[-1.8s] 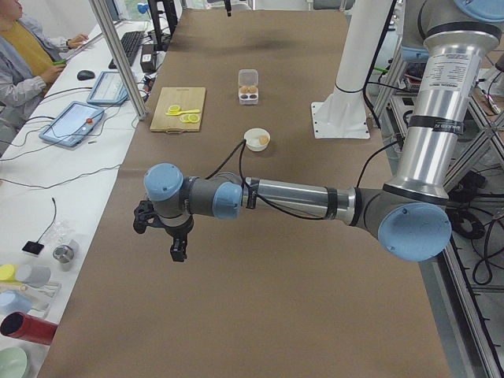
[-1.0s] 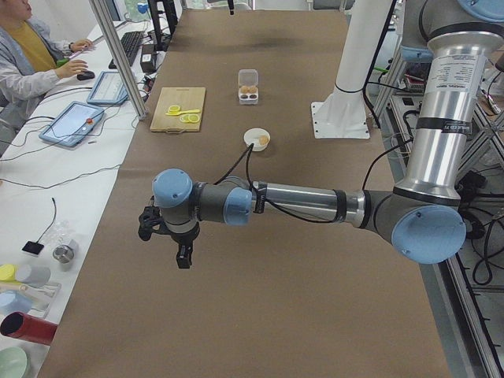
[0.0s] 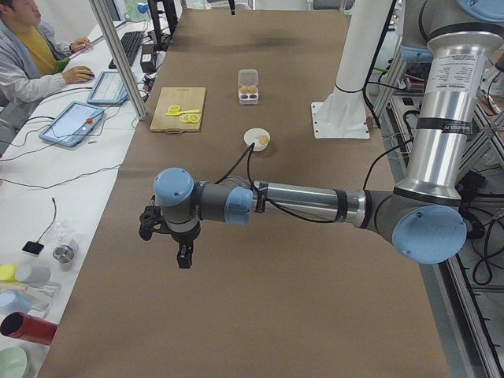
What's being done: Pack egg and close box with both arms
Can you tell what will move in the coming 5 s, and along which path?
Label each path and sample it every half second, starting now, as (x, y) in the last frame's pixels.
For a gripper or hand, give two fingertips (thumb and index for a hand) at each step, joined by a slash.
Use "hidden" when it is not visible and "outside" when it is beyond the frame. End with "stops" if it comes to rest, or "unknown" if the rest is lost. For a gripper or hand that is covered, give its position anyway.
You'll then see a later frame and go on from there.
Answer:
human hand on the right: (85, 46)/(91, 43) (85, 46)/(91, 43) (85, 46)/(91, 43) (85, 46)/(91, 43) (85, 46)/(91, 43) (85, 46)/(91, 43) (85, 46)/(91, 43) (102, 44)/(110, 41) (124, 41)/(134, 38) stops
robot's left gripper: (189, 264)/(193, 236) (189, 265)/(194, 237) (189, 258)/(194, 231) (198, 218)/(200, 195) (215, 170)/(213, 152) (236, 144)/(227, 129) (249, 131)/(236, 121) (249, 131)/(236, 122) (247, 133)/(237, 123) (248, 134)/(237, 127) (256, 135)/(247, 131)

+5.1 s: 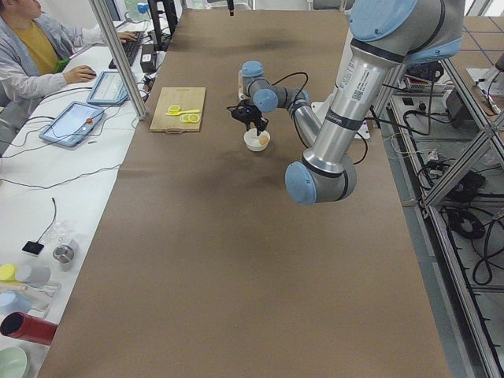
brown egg: (264, 139) (264, 139) (264, 139) (264, 139) (264, 139) (263, 139) (263, 139) (261, 138) (259, 137) (253, 123) (246, 108)
robot's left gripper: (258, 136)/(249, 131) (266, 138)/(256, 133) (265, 140)/(255, 135) (265, 141)/(255, 136) (268, 140)/(257, 135) (268, 141)/(257, 137) (267, 142)/(257, 138) (267, 141)/(258, 138) (266, 139)/(258, 135) (259, 130)/(254, 124) (248, 112)/(249, 105)

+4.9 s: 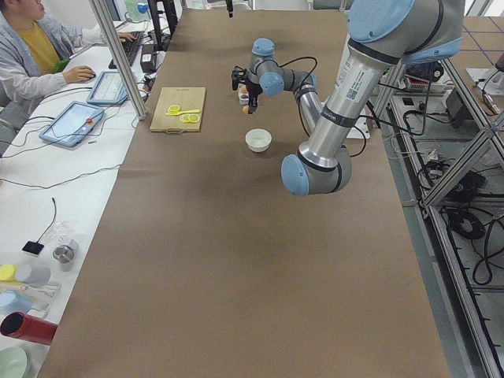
brown egg: (247, 109) (238, 98) (236, 92) (238, 89) (241, 86) (243, 85) (244, 87) (245, 90) (248, 92) (251, 94) (253, 95)
robot's left gripper: (250, 114)/(250, 107) (236, 99)/(242, 94) (235, 88)/(242, 85) (241, 85)/(247, 81) (242, 88)/(248, 85) (242, 88)/(248, 85) (246, 89)/(252, 86) (246, 90)/(253, 87) (246, 90)/(253, 87) (243, 90)/(257, 84) (243, 89)/(256, 83)

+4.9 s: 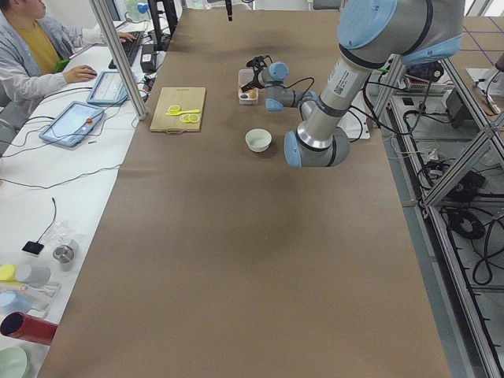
robot's left gripper: (243, 90)/(257, 83) (234, 95)/(247, 89) (205, 120)/(218, 111) (187, 158)/(197, 143) (184, 184)/(188, 163) (186, 192)/(188, 170) (185, 192)/(187, 170) (184, 194)/(186, 171) (181, 202)/(183, 178) (180, 232)/(187, 207) (200, 251)/(205, 224)
robot's right gripper: (230, 21)/(229, 14) (228, 23)/(227, 16) (224, 28)/(224, 20) (226, 41)/(225, 34) (236, 59)/(235, 57) (243, 72)/(243, 72) (248, 79)/(248, 79) (244, 79)/(244, 79) (228, 54)/(228, 54) (227, 29)/(228, 27) (234, 15)/(235, 8)

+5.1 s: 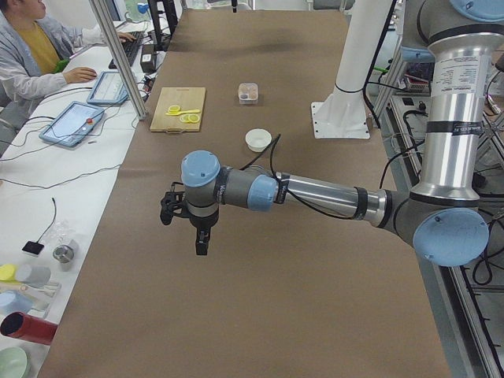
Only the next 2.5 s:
human hand on the right: (126, 41)/(135, 39) (126, 41)/(135, 39) (126, 41)/(135, 39) (118, 36)/(127, 35) (102, 26)/(108, 24) (85, 16)/(90, 14)

